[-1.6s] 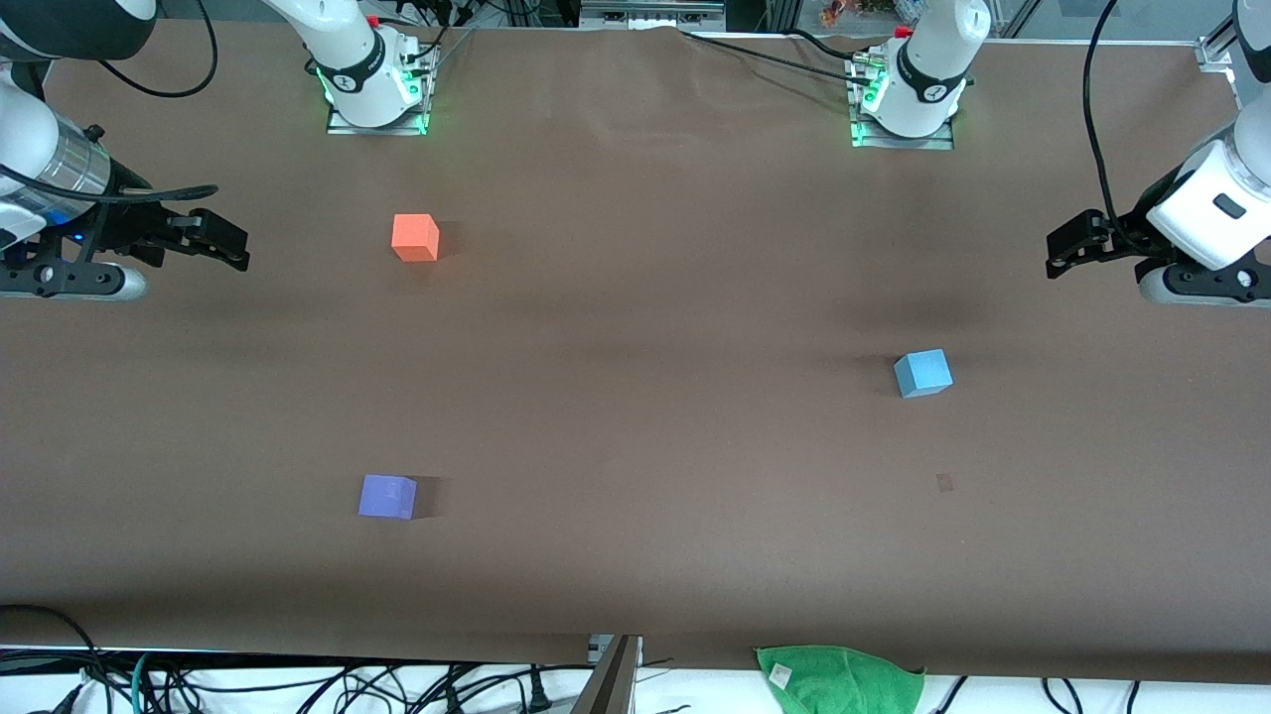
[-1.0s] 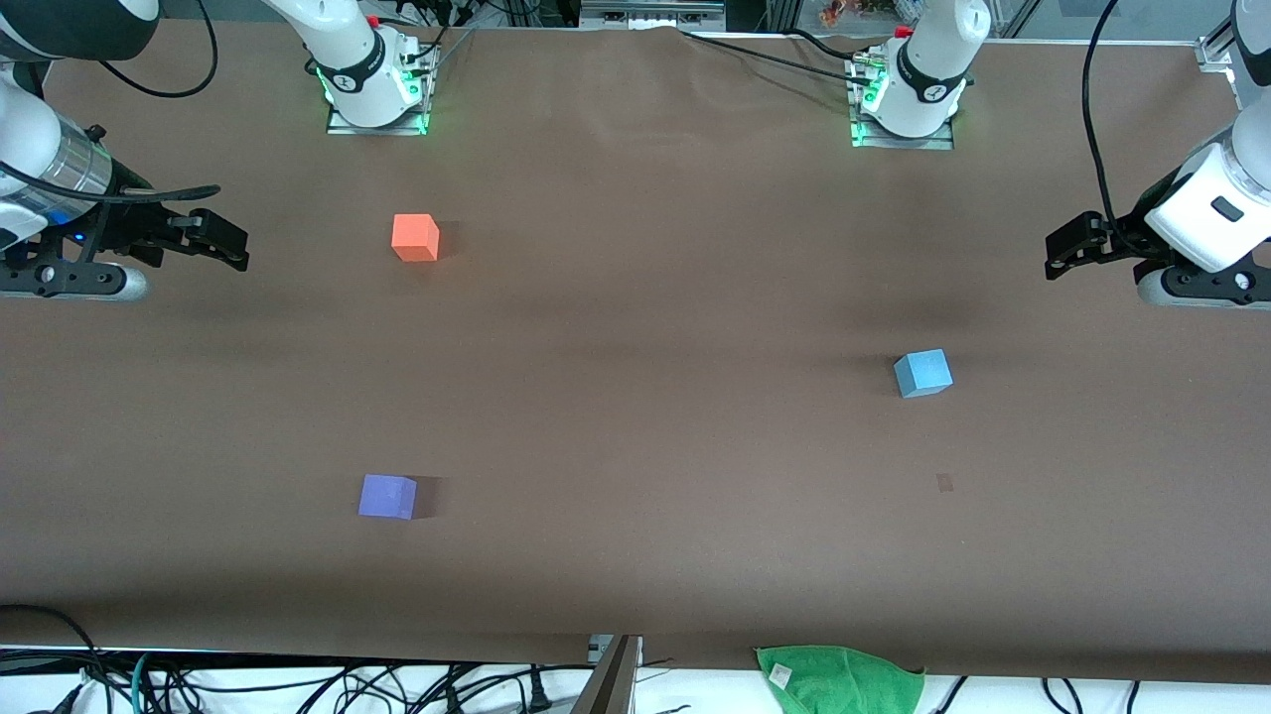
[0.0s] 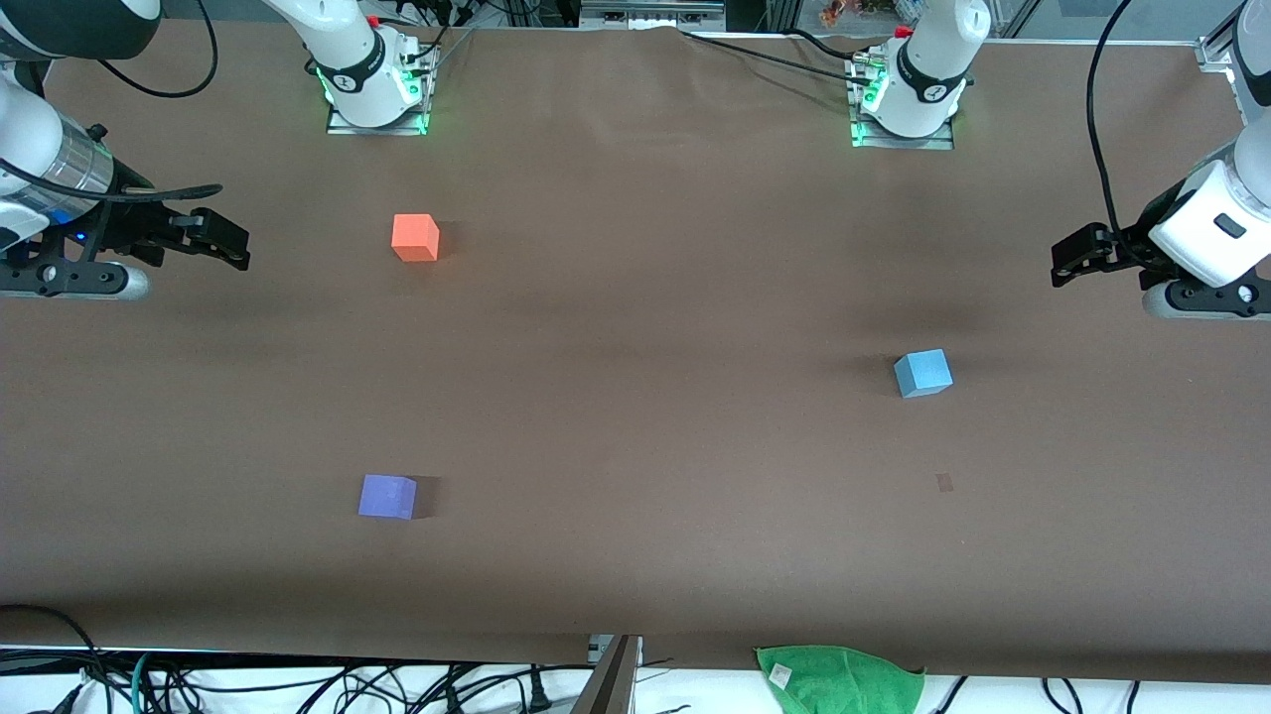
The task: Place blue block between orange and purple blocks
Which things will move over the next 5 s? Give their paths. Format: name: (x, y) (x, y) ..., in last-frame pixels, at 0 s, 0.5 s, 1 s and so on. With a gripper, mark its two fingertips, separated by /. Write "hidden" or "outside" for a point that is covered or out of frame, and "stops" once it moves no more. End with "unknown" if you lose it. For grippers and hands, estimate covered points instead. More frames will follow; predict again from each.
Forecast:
light blue block: (924, 373) (924, 373) (924, 373) (924, 373) (924, 373) (900, 371) (858, 368) hidden hidden (649, 331) (649, 331)
robot's left gripper: (1055, 279)/(1137, 281) (1039, 305)/(1117, 307) (979, 371)/(1041, 369) (911, 372)/(964, 369) (897, 363)/(948, 360) (902, 370)/(934, 368) (871, 361)/(905, 364) (708, 325)/(742, 330) (631, 320)/(667, 323) (649, 331)/(705, 333) (789, 320)/(857, 326)
robot's right gripper: (165, 259)/(243, 263) (165, 259)/(243, 262) (164, 259)/(242, 262) (164, 259)/(241, 262) (163, 259)/(241, 262) (163, 259)/(241, 262) (162, 260)/(240, 263) (173, 276)/(250, 279) (192, 291)/(267, 294) (238, 311)/(309, 310) (318, 315)/(386, 306)

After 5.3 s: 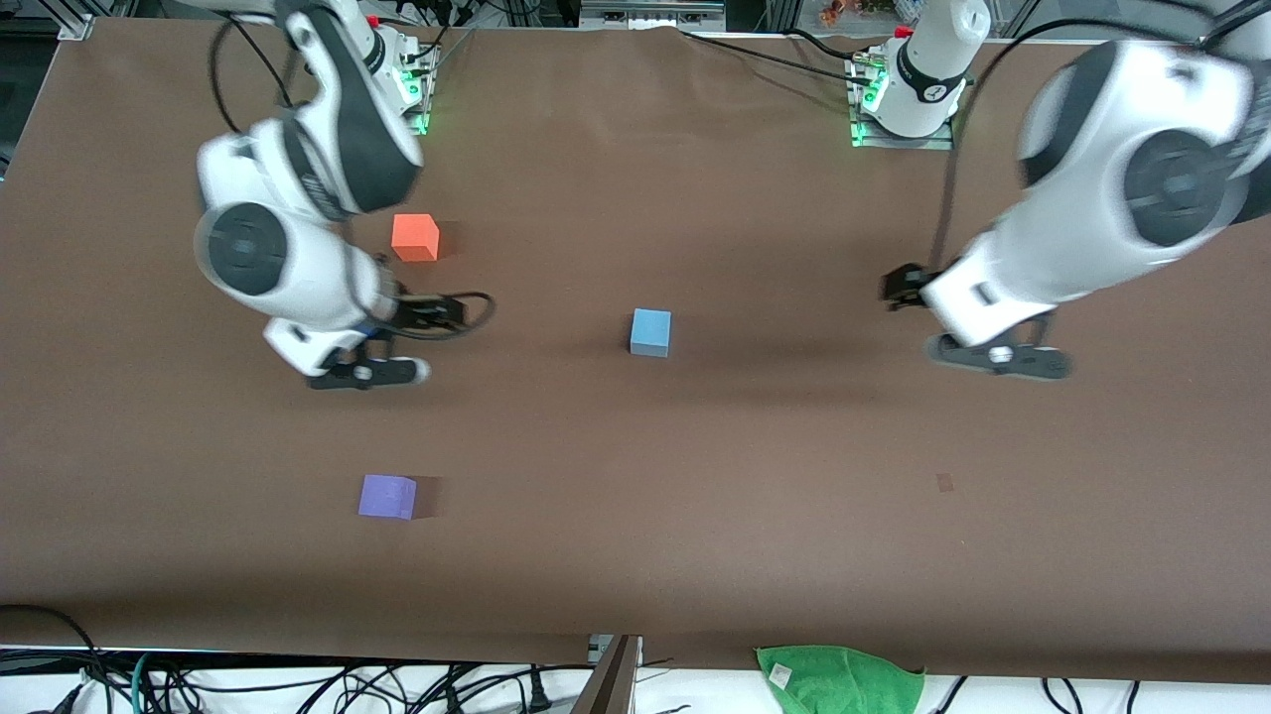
light blue block: (649, 331) (649, 331) (649, 331) (648, 332) (645, 334) (611, 338) (498, 347) (413, 352) (401, 350) stops
robot's left gripper: (900, 303)/(974, 315) (1012, 304)/(1085, 323) (1035, 298)/(1112, 317) (1050, 277)/(1130, 293) (1046, 277)/(1126, 293) (1046, 279)/(1126, 295) (1042, 284)/(1121, 300) stops
robot's right gripper: (392, 329)/(455, 325) (582, 337)/(635, 351) (633, 325)/(682, 342) (630, 327)/(679, 343) (637, 326)/(674, 338) (602, 343)/(634, 350) (452, 365)/(488, 364) (400, 349)/(432, 345) (382, 350)/(414, 348) (363, 359)/(415, 357) (302, 345)/(367, 340)

